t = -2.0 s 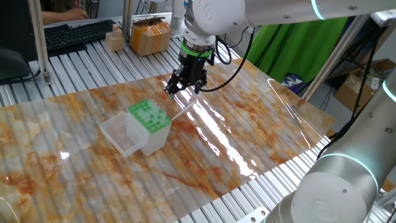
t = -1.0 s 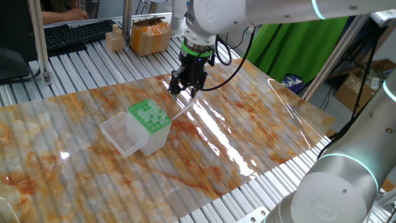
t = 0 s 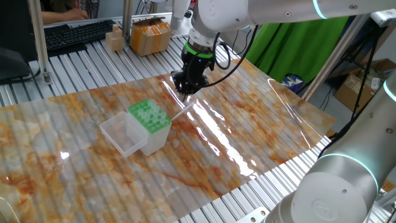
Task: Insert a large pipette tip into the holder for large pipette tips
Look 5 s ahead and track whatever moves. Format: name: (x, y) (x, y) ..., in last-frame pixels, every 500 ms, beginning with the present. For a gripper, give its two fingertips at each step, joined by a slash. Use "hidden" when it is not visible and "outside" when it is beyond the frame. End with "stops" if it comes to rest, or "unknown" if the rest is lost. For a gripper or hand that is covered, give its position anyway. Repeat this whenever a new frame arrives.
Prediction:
gripper: (182, 100)/(182, 100) (183, 100)/(183, 100) (184, 97)/(184, 97) (182, 93)/(182, 93) (181, 90)/(181, 90) (180, 88)/(180, 88) (183, 90)/(183, 90) (186, 92)/(186, 92) (190, 94)/(190, 94) (192, 96)/(192, 96) (192, 99)/(192, 99)

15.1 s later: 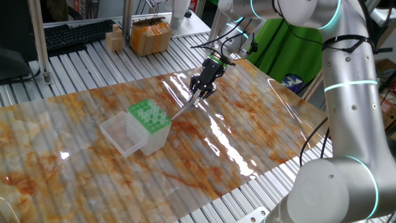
large translucent pipette tip: (184, 108) (184, 108) (184, 108) (184, 108) (185, 108) (185, 108) (183, 103) (181, 96) (179, 90) (177, 83) (176, 77)
gripper: (190, 102)/(193, 105) (190, 103)/(193, 105) (190, 102)/(193, 105) (190, 103)/(193, 105) (190, 103)/(192, 104) (192, 101)/(194, 103) (191, 96)/(193, 97) (188, 87)/(190, 88) (185, 77)/(188, 78) (185, 71)/(187, 72) (183, 64)/(185, 65)

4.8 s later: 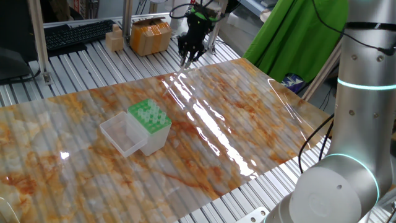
large translucent pipette tip: (176, 78) (176, 76) (175, 75) (174, 73) (174, 73) (175, 73) (174, 74) (174, 75) (171, 71) (167, 69) (165, 69)
gripper: (183, 66)/(185, 67) (182, 62)/(184, 63) (181, 59)/(184, 61) (181, 60)/(184, 61) (181, 59)/(183, 60) (181, 60)/(184, 61) (181, 59)/(183, 60) (181, 60)/(183, 61) (180, 57)/(182, 58) (176, 53)/(178, 55) (175, 54)/(177, 56)

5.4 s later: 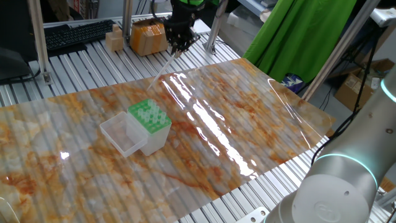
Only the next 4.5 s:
large translucent pipette tip: (163, 70) (163, 71) (161, 72) (160, 73) (160, 74) (159, 75) (158, 76) (157, 79) (157, 82) (157, 84)
gripper: (174, 54)/(176, 56) (172, 55)/(174, 56) (172, 56)/(174, 58) (170, 57)/(173, 59) (169, 59)/(171, 61) (168, 61)/(170, 63) (167, 63)/(169, 65) (167, 65)/(169, 67) stops

